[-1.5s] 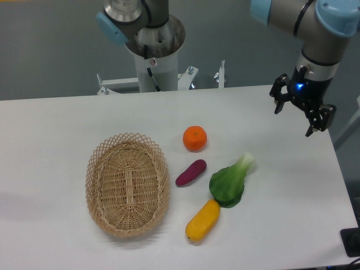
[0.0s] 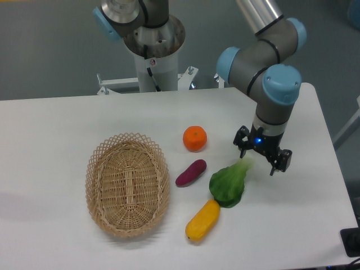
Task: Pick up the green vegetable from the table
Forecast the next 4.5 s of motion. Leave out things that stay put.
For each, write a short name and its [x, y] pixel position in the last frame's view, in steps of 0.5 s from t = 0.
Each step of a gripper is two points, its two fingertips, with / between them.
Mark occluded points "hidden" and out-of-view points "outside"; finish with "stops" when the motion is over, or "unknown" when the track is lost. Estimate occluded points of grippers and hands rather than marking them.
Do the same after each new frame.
green bok choy: [230, 182] [230, 182] [230, 182] [230, 182] [232, 183] [238, 187] [244, 190] [245, 196] [235, 204] [230, 206]
gripper: [272, 173]/[244, 157] [264, 167]/[240, 151] [258, 167]/[235, 150] [256, 169]/[236, 155] [252, 166]/[243, 160] [258, 164]/[248, 158] [265, 166]/[254, 161] [264, 173]/[251, 169] [254, 180]/[241, 175] [248, 183]/[235, 178]

